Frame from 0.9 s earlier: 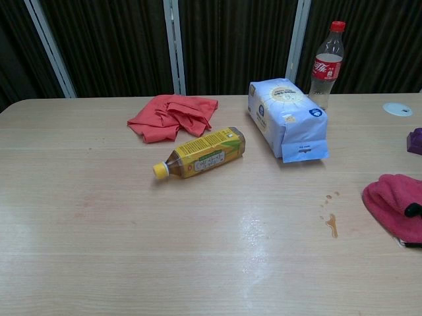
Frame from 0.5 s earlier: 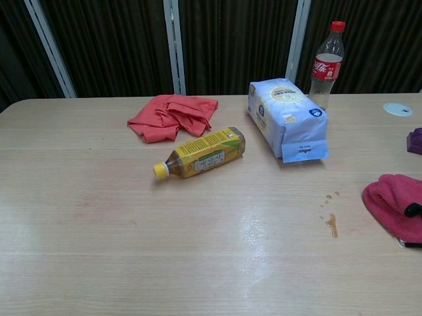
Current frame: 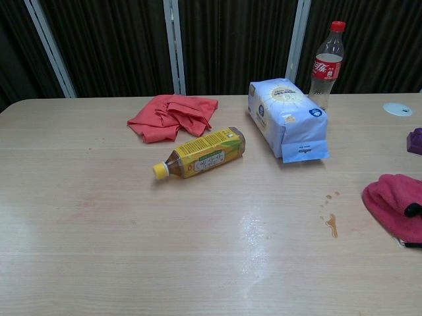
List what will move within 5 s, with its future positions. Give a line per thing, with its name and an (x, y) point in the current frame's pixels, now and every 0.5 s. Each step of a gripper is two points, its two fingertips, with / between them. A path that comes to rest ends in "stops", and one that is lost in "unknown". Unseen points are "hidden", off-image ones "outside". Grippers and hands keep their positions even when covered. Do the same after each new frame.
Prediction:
pink and black cloth: (402, 209) (402, 209) (401, 208) (396, 204) (368, 206) (332, 221) (344, 211) (391, 179) (391, 187) (334, 227) (366, 213)
right gripper: outside outside outside (410, 212)/(398, 175) (378, 211)/(369, 180) (340, 226)/(329, 193) (350, 217)/(341, 187) outside (393, 198)/(384, 171) (343, 232)/(329, 199) (378, 218)/(365, 186)

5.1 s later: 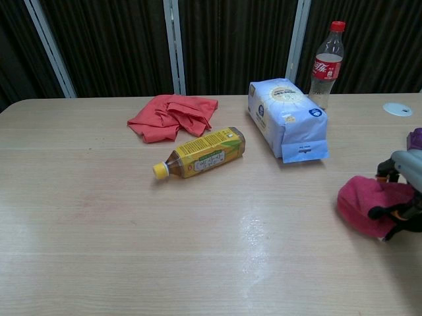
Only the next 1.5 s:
pink and black cloth: (378, 207) (405, 164) (394, 197) (394, 197)
right gripper: (390, 213)/(377, 180) (421, 168)/(415, 134) outside outside

